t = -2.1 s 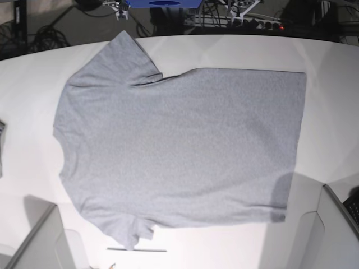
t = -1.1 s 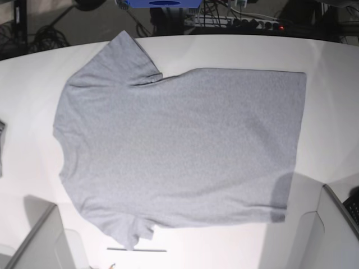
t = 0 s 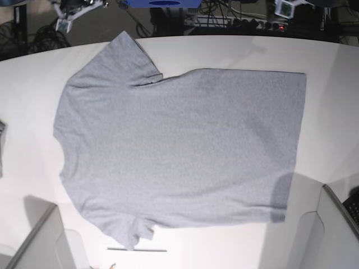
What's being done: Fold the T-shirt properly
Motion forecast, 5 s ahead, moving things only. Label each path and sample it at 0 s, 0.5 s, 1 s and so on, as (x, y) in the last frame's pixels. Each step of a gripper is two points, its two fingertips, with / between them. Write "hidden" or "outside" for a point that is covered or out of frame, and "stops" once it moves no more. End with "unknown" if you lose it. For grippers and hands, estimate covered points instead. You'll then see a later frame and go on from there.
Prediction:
grey T-shirt: (175, 143) (175, 143) (175, 143) (175, 143) (175, 143) (175, 143) (175, 143) (175, 143) (177, 136) stops
robot's left gripper: (275, 23)/(275, 23) (276, 42)/(276, 42) (311, 63)/(289, 68) (335, 67)/(315, 74) (338, 68)/(318, 74) (324, 66)/(306, 72) (306, 81)/(290, 88) (294, 82)/(288, 85) (291, 76)/(291, 76) (296, 67)/(295, 67) (305, 84)/(305, 84)
robot's right gripper: (72, 22)/(72, 22) (69, 66)/(69, 66) (60, 96)/(55, 89) (64, 84)/(59, 75) (87, 78)/(80, 71) (89, 72)/(89, 72) (90, 71)/(90, 71) (90, 71)/(90, 71) (91, 63)/(90, 63) (89, 59)/(89, 59) (91, 85)/(90, 85)

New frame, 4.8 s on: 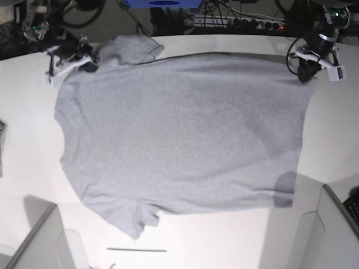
grey T-shirt: (178, 132) (178, 137) (178, 142) (180, 140) (181, 137) (178, 135) (178, 137) (178, 141) (178, 146) (178, 152) (177, 156)
robot's left gripper: (302, 80)/(302, 81) (299, 94)/(299, 94) (288, 94)/(287, 94) (287, 74)/(287, 74) (287, 70)/(286, 70) (286, 85)/(285, 85) (294, 95)/(294, 95) (295, 100)/(295, 100) (294, 110)/(294, 110) (296, 128)/(296, 128) (294, 133)/(293, 133)
robot's right gripper: (92, 73)/(91, 73) (91, 101)/(91, 101) (79, 111)/(79, 110) (84, 95)/(84, 95) (86, 82)/(85, 82) (82, 92)/(82, 91) (79, 93)/(79, 93) (87, 108)/(87, 108) (95, 127)/(95, 126) (86, 140)/(86, 140) (85, 148)/(85, 148)

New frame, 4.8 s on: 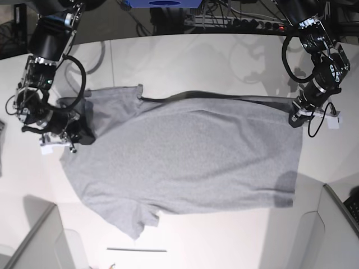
robot's left gripper: (293, 126)/(293, 126) (293, 133)/(293, 133) (284, 141)/(284, 141) (288, 137)/(288, 137) (319, 140)/(304, 154) (352, 89)/(338, 101) (352, 87)/(338, 98) (352, 87)/(338, 98) (339, 79)/(325, 91) (336, 73)/(319, 84) (330, 70)/(315, 82)
robot's right gripper: (88, 144)/(88, 144) (85, 148)/(85, 148) (93, 150)/(93, 149) (93, 150)/(88, 144) (82, 137)/(76, 127) (84, 112)/(78, 102) (84, 106)/(82, 101) (83, 108)/(82, 108) (79, 148)/(78, 147) (85, 171)/(85, 171) (88, 181)/(87, 180)

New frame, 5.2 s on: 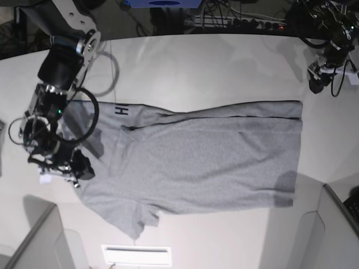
grey T-shirt: (177, 160) (177, 160) (177, 160) (177, 160) (177, 160) (179, 161) (180, 147) (181, 133) (181, 117) (181, 111) (181, 109)
robot's left gripper: (328, 78)/(314, 91) (306, 103)/(299, 112) (302, 111)/(294, 121) (298, 112)/(289, 122) (290, 113)/(289, 114) (300, 127)/(299, 128) (310, 126)/(310, 126) (307, 90)/(306, 91) (304, 66)/(303, 66) (306, 62)/(305, 62) (306, 62)/(305, 62)
robot's right gripper: (88, 180)/(85, 171) (77, 143)/(73, 135) (65, 121)/(62, 113) (67, 112)/(64, 98) (66, 106)/(66, 106) (58, 132)/(58, 132) (49, 134)/(49, 133) (54, 96)/(54, 96) (56, 74)/(55, 74) (56, 64)/(56, 64) (56, 63)/(56, 63)

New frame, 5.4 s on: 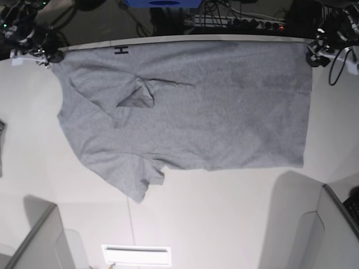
robot's left gripper: (325, 53)/(311, 64) (341, 74)/(329, 86) (319, 105)/(319, 105) (323, 104)/(323, 104) (322, 102)/(322, 102) (322, 100)/(322, 100) (331, 112)/(323, 118) (326, 147)/(308, 159) (311, 163)/(291, 170) (294, 164)/(293, 164) (293, 166)/(292, 166)
robot's right gripper: (56, 63)/(53, 52) (49, 111)/(45, 100) (85, 177)/(75, 171) (99, 185)/(83, 182) (107, 180)/(91, 178) (104, 178)/(97, 177) (101, 177)/(101, 177) (101, 177)/(101, 177) (101, 177)/(101, 177) (101, 177)/(101, 177) (102, 188)/(102, 188)

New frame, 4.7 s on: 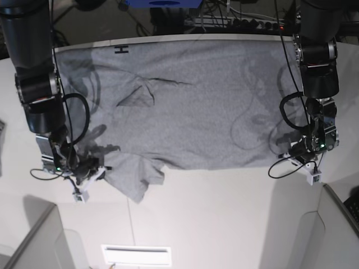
grey T-shirt: (181, 109) (180, 110) (178, 110) (178, 110) (178, 109) (177, 102) (177, 96) (177, 91) (178, 85) stops
robot's left gripper: (293, 162)/(292, 162) (292, 169)/(291, 169) (300, 167)/(299, 168) (299, 158)/(298, 158) (304, 156)/(303, 156) (306, 149)/(305, 149) (302, 134)/(301, 134) (306, 124)/(305, 124) (312, 115)/(311, 115) (309, 100)/(308, 100) (311, 95)/(310, 95)
robot's right gripper: (101, 179)/(100, 179) (95, 186)/(95, 186) (94, 183)/(94, 183) (95, 184)/(95, 184) (90, 181)/(90, 181) (81, 167)/(81, 167) (76, 160)/(75, 160) (69, 142)/(69, 142) (60, 128)/(60, 128) (66, 104)/(66, 104) (63, 88)/(62, 88)

